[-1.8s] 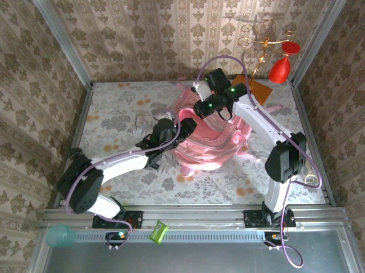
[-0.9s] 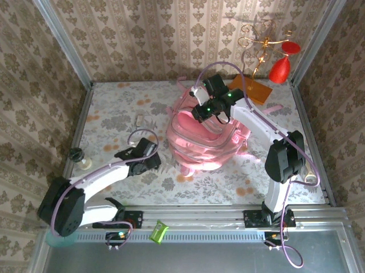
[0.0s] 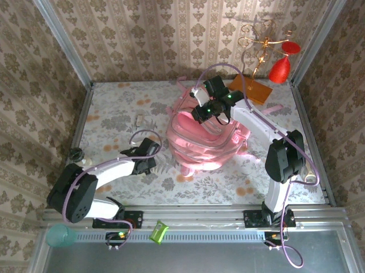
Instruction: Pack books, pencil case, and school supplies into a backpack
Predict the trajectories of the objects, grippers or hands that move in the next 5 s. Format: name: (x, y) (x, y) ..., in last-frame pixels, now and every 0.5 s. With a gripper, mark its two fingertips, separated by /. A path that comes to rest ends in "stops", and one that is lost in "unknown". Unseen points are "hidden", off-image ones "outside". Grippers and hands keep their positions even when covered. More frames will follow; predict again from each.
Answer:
black marker with orange cap: (147, 164) (165, 141) (186, 124) hidden hidden hidden hidden hidden hidden hidden hidden
small beige eraser: (139, 121) (139, 121) (139, 121) (139, 121) hidden hidden hidden hidden (161, 113) (184, 117) (198, 119)
left gripper: (151, 162)/(152, 167) (166, 138)/(169, 144) (185, 120)/(189, 126) (196, 114)/(201, 122) (161, 110)/(167, 120) (146, 115)/(146, 126) (152, 115)/(152, 125) (157, 115)/(159, 124) (163, 115)/(165, 123) (184, 115)/(187, 122) (189, 115)/(194, 123)
right gripper: (194, 115)/(198, 121) (193, 114)/(197, 120) (193, 109)/(196, 115) (194, 106)/(197, 111) (196, 115)/(199, 121) (195, 115)/(199, 121) (195, 115)/(199, 121) (195, 115)/(199, 121) (194, 115)/(198, 121) (194, 109)/(198, 115) (195, 112)/(199, 118)

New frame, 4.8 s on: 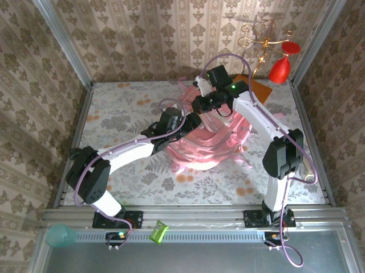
pink backpack: (209, 129) (207, 130) (212, 136) (212, 137) (208, 135) (202, 131) stops
left gripper: (196, 114)/(201, 121) (179, 116)/(183, 125) (180, 111)/(181, 121) (194, 122)/(194, 131) (192, 135)/(189, 144) (187, 143)/(182, 152) (191, 141)/(188, 151) (191, 143)/(188, 152) (192, 141)/(190, 149) stops
right gripper: (194, 106)/(197, 111) (197, 120)/(201, 127) (214, 131)/(216, 138) (220, 119)/(222, 128) (214, 112)/(215, 120) (206, 106)/(208, 115) (212, 131)/(214, 141) (215, 141)/(217, 151) (205, 148)/(206, 157) (202, 150)/(203, 158) (203, 153)/(204, 159)

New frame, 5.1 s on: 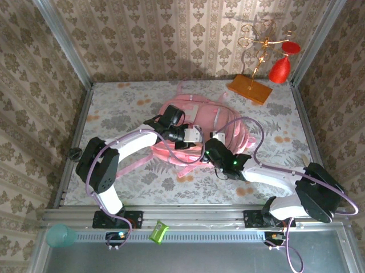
pink backpack: (200, 131) (200, 131) (198, 130) (190, 128) (184, 127) (185, 127) (186, 128) (186, 129) (183, 131) (180, 131) (181, 133)
left gripper: (193, 140)/(192, 147) (193, 142)/(191, 148) (190, 142)/(188, 148) (183, 140)/(182, 147) (179, 140)/(177, 147) (179, 140)/(177, 147) (179, 140)/(177, 147) (180, 141)/(178, 148) (185, 144)/(184, 152) (197, 150)/(196, 158) (190, 151)/(189, 157)
right gripper: (203, 153)/(204, 159) (210, 152)/(211, 160) (219, 148)/(221, 156) (217, 147)/(219, 154) (210, 150)/(213, 157) (208, 151)/(211, 159) (206, 152)/(209, 160) (206, 151)/(209, 158) (207, 148)/(210, 155) stops

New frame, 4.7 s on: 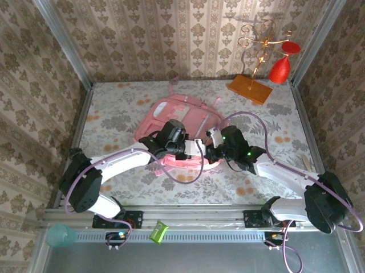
pink backpack: (180, 131) (181, 135) (186, 135) (186, 136) (186, 138) (187, 138) (187, 138) (185, 138) (184, 137) stops
left gripper: (197, 151)/(196, 157) (185, 151)/(184, 157) (178, 145)/(177, 152) (190, 145)/(190, 152) (192, 145)/(192, 152) (181, 145)/(181, 152) (185, 145)/(185, 152) (191, 146)/(191, 152) (185, 144)/(185, 152) (187, 141)/(188, 150) (139, 125)/(136, 138)
right gripper: (206, 151)/(209, 157) (206, 147)/(209, 154) (213, 143)/(215, 150) (210, 146)/(212, 152) (210, 147)/(213, 153) (212, 145)/(214, 152) (208, 145)/(210, 152) (206, 145)/(209, 152) (209, 138)/(211, 146) (216, 129)/(218, 139) (242, 134)/(273, 135)

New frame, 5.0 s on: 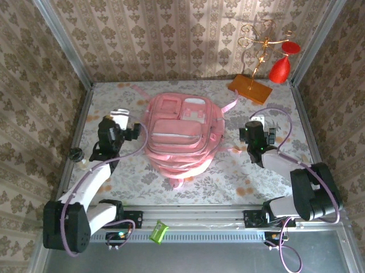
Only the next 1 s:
left gripper: (139, 125)/(136, 138) (133, 133)/(132, 147) (135, 132)/(133, 146)

